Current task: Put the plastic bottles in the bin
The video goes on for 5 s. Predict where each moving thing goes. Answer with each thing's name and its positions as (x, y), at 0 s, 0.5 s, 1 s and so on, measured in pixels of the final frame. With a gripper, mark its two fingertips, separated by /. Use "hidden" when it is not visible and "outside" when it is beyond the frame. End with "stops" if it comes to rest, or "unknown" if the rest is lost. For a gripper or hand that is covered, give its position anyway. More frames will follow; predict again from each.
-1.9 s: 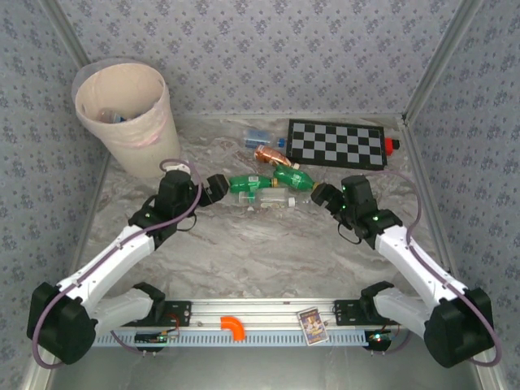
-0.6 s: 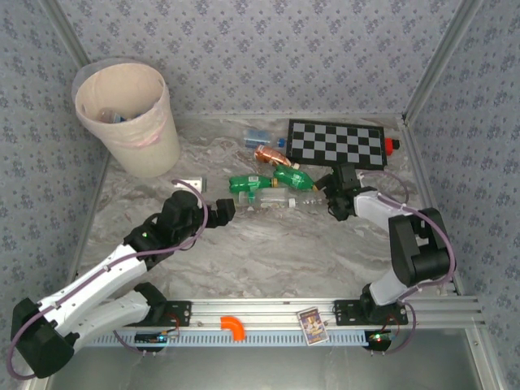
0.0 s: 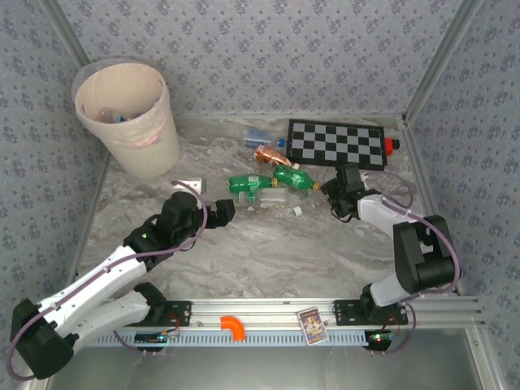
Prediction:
clear bottle with white cap: (314, 202) (314, 197) (302, 198) (298, 197) (291, 190) (241, 146) (138, 91) (89, 74) (90, 83) (104, 98) (118, 113)
robot's left gripper: (201, 202)/(229, 201) (234, 209)/(253, 214) (271, 208)/(286, 216) (282, 214)/(291, 219) (285, 213)/(290, 216) (239, 173)/(245, 174) (145, 119)/(151, 115) (114, 104)/(118, 97) (117, 115)/(128, 89) (132, 123)/(149, 99) (170, 178)/(193, 164)
robot's right gripper: (328, 190)/(337, 204) (327, 176)/(338, 188) (309, 176)/(321, 184) (303, 176)/(316, 183) (302, 172)/(325, 182) (309, 173)/(332, 179) (304, 177)/(328, 177) (302, 180)/(325, 178) (297, 183)/(321, 180) (278, 189)/(303, 187) (267, 188)/(292, 187)

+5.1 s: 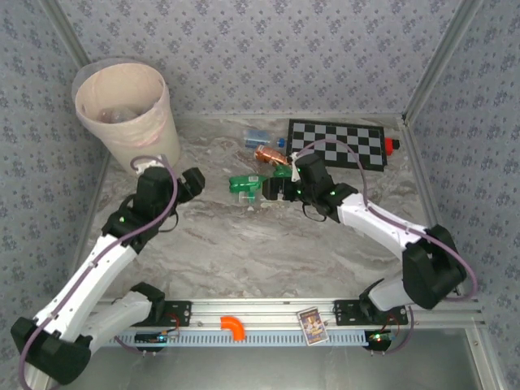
clear square bottle with green band: (263, 197) (263, 197) (263, 196) (266, 195) (269, 196) (262, 200) (250, 204) (246, 212) (242, 219) (241, 218) (194, 177)
green bottle with yellow cap: (252, 184) (252, 184) (252, 182) (254, 175) (257, 169) stops
robot's left gripper: (171, 186)/(195, 173) (177, 215)/(200, 205) (172, 219)/(195, 208) (168, 223)/(191, 211) (166, 227)/(190, 213) (168, 226)/(191, 212) (195, 214)/(211, 205) (216, 203)/(229, 195) (219, 200)/(229, 194) (219, 198)/(226, 194) (187, 178)/(195, 173)
robot's right gripper: (266, 186)/(291, 186) (257, 177)/(281, 176) (253, 191)/(277, 188) (249, 212)/(272, 204) (254, 218)/(273, 207) (258, 219)/(271, 211) (248, 221)/(261, 210) (246, 229)/(258, 216) (242, 233)/(254, 219) (239, 237)/(261, 213) (253, 223)/(278, 202)

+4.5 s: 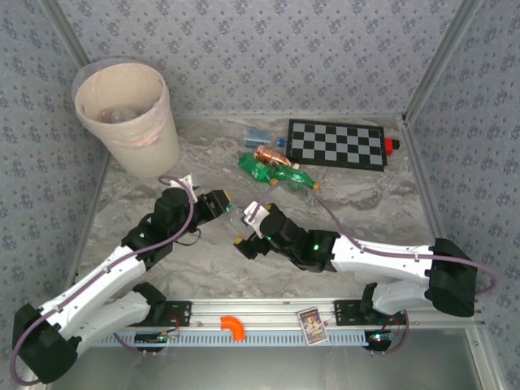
clear square bottle with green band: (241, 218) (194, 177) (147, 136) (112, 102) (111, 89) (126, 116) (123, 120) hidden hidden (123, 120) (123, 120)
robot's left gripper: (219, 198)/(226, 194) (186, 178)/(194, 173) (104, 129)/(112, 119) (73, 104)/(76, 90) (73, 86)/(76, 67) (74, 100)/(84, 66) (88, 96)/(104, 65) (126, 102)/(146, 76) (170, 145)/(195, 127) (185, 197)/(210, 185) (173, 212)/(196, 200)
robot's right gripper: (239, 237)/(261, 213) (254, 223)/(279, 201) (266, 218)/(293, 198) (272, 220)/(298, 200) (275, 222)/(301, 203) (275, 224)/(301, 204) (273, 225)/(300, 205) (273, 222)/(300, 204) (301, 195)/(330, 192) (279, 186)/(299, 182) (258, 175)/(275, 171)

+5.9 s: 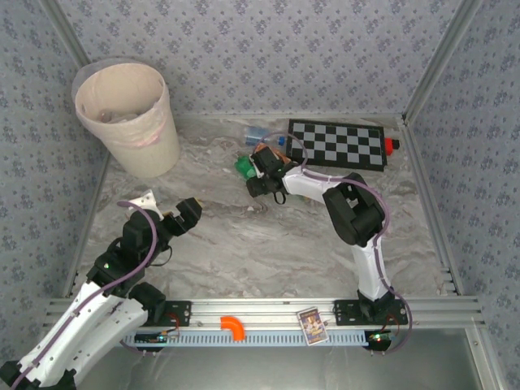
green bottle with yellow cap: (252, 173) (251, 175) (245, 175) (237, 182) (232, 189) (232, 194) (228, 192) (212, 179) (172, 141) (133, 102) (119, 83)
robot's left gripper: (172, 214)/(195, 201) (172, 216)/(195, 203) (173, 216)/(195, 203) (193, 206)/(210, 195) (211, 193)/(227, 182) (226, 187)/(235, 180) (223, 185)/(233, 179) (204, 176)/(215, 169) (157, 137)/(167, 125) (114, 106)/(120, 89) (99, 81)/(101, 62)
robot's right gripper: (255, 187)/(269, 182) (255, 191)/(265, 186) (253, 195)/(261, 191) (245, 199)/(254, 193) (241, 213)/(250, 206) (244, 217)/(252, 208) (238, 221)/(259, 201) (252, 214)/(278, 195) (267, 212)/(293, 193) (271, 211)/(297, 192) (272, 214)/(298, 195)

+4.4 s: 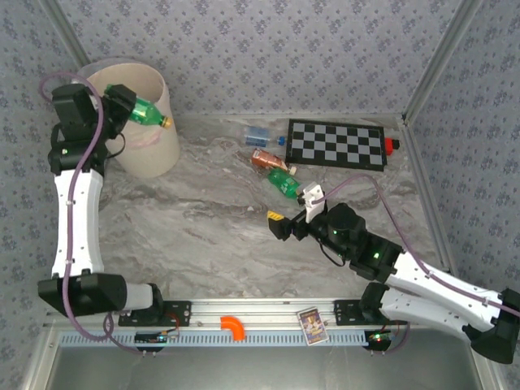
green bottle with yellow cap: (137, 108) (118, 80) (126, 95) (132, 107) stops
green bottle with yellow cap: (287, 184) (287, 184) (287, 184) (287, 184) (287, 184) (287, 184) (287, 184) (286, 185) (279, 187) (272, 188) (266, 187)
robot's left gripper: (120, 110)/(128, 95) (101, 86)/(104, 68) (99, 90)/(103, 58) (109, 87)/(118, 54) (152, 132)/(170, 108) (170, 181)/(192, 165) (172, 196)/(193, 181) (173, 199)/(194, 185) stops
robot's right gripper: (270, 211)/(297, 192) (271, 214)/(297, 195) (274, 216)/(300, 197) (271, 216)/(298, 197) (275, 211)/(303, 195) (291, 196)/(319, 191) (291, 187)/(313, 187) (282, 195)/(302, 193) (276, 201)/(291, 196) (273, 203)/(286, 198) (269, 202)/(281, 196)

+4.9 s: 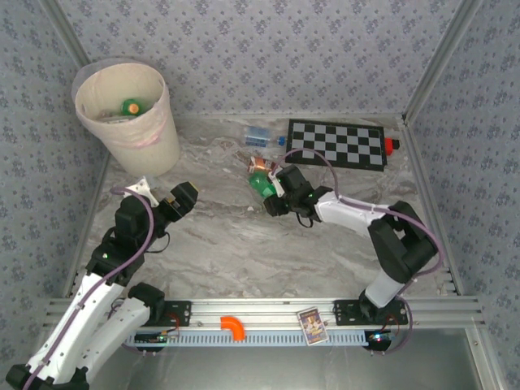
green bottle with yellow cap: (266, 188) (264, 182) (260, 181) (256, 184) (251, 186) (249, 186) (237, 182) (198, 163) (150, 127) (124, 96) (122, 82)
robot's left gripper: (171, 201)/(192, 186) (188, 195)/(205, 180) (213, 180)/(224, 167) (241, 184)/(254, 176) (248, 180)/(258, 174) (247, 178)/(255, 174) (236, 178)/(245, 174) (192, 157)/(203, 150) (132, 128)/(142, 114) (98, 93)/(104, 74) (100, 85)/(103, 64)
robot's right gripper: (270, 203)/(282, 197) (266, 197)/(278, 190) (264, 198)/(277, 190) (258, 202)/(271, 193) (254, 205)/(267, 195) (252, 204)/(267, 193) (255, 207)/(282, 189) (272, 209)/(299, 192) (280, 211)/(308, 194) (284, 212)/(311, 196) (287, 213)/(313, 197)

